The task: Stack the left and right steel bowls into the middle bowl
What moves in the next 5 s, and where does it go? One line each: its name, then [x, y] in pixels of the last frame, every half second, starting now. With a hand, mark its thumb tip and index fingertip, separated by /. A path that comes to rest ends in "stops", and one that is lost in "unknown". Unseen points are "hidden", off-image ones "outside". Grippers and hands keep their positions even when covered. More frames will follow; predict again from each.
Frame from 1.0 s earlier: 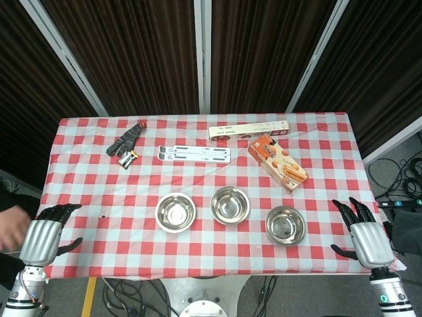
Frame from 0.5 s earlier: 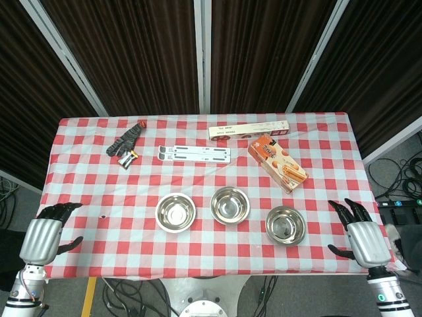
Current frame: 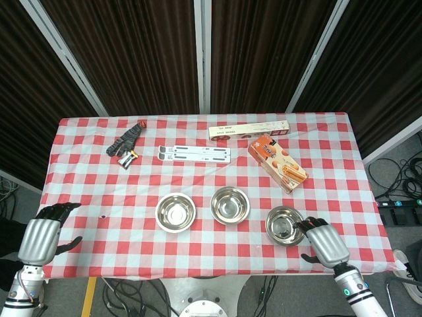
steel bowl: [286, 226] [284, 225] [286, 221] [289, 217] [286, 211] [264, 197] [233, 199] [224, 208] [226, 203] stops
left robot hand: [82, 238]/[81, 205] [80, 237]/[80, 204] [79, 238]/[78, 205] [78, 238]/[77, 205] [77, 238]/[77, 205] [78, 239]/[77, 206] [78, 240]/[78, 207] [77, 241]/[77, 208] [86, 244]/[90, 212] [121, 248]/[131, 222] [156, 239]/[169, 223]
right robot hand: [301, 255]/[296, 224] [289, 246]/[282, 221] [285, 240]/[279, 223] [286, 236]/[282, 221] [284, 230]/[280, 216] [265, 216]/[262, 202] [238, 218]/[232, 201] [242, 224]/[228, 194] [257, 219]/[236, 179] [272, 212]/[256, 167] [287, 208]/[278, 159]

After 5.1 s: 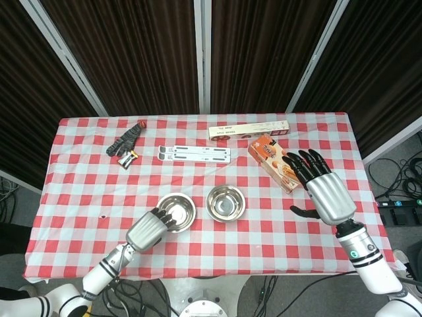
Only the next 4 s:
steel bowl: [175, 213] [176, 213] [182, 215] [188, 213] [224, 202] stops
left robot hand: [164, 238]/[176, 223] [172, 233]/[182, 224] [179, 234]/[188, 223] [188, 230]/[197, 216] [223, 221]/[232, 207] [224, 221]/[234, 207] [193, 200]/[209, 180] [109, 211]/[114, 179] [72, 230]/[73, 197]
right robot hand: [290, 207]/[282, 157] [300, 206]/[295, 155] [307, 205]/[305, 154] [312, 200]/[313, 148] [322, 192]/[331, 134] [315, 182]/[325, 124] [310, 190]/[315, 134] [325, 231]/[325, 184] [338, 243]/[340, 197]

